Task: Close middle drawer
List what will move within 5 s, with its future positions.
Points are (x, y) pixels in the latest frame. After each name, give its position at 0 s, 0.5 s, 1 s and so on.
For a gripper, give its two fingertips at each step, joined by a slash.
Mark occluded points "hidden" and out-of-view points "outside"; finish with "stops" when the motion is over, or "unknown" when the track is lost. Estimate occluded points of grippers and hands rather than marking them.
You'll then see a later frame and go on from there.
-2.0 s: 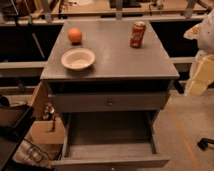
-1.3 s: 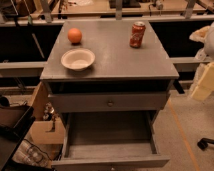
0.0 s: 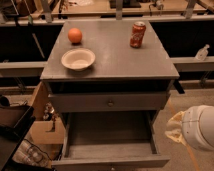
robot gripper: (167, 125)/(165, 133) (166, 108)/(161, 149) (162, 95)/(153, 160) (164, 119)/(159, 168) (167, 144)/(165, 170) (162, 160)/(161, 170) (156, 166)/(156, 170) (156, 169)/(156, 170) (155, 168)/(154, 170) (150, 164)/(149, 170) (147, 162)/(147, 168)

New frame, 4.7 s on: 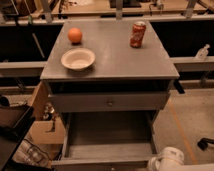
gray wooden drawer with round knob: (110, 141) (110, 139) (111, 135) (110, 131) (110, 130) (109, 129) (109, 128) (109, 125) (109, 123) (109, 121) (109, 121)
robot gripper: (148, 163)/(148, 170) (146, 161)/(146, 167) (141, 156)/(141, 162) (135, 150)/(135, 156) (132, 147)/(132, 152) (131, 145)/(131, 150) (130, 143)/(130, 147) (130, 135)/(130, 140) (130, 130)/(130, 135) (130, 126)/(130, 131) (129, 124)/(129, 128)

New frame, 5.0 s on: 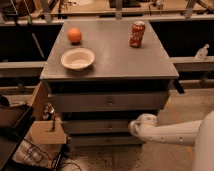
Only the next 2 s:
robot gripper: (129, 124)/(129, 128) (131, 124)/(131, 129) (136, 128)/(136, 133) (148, 138)/(148, 142) (173, 154)/(172, 158)

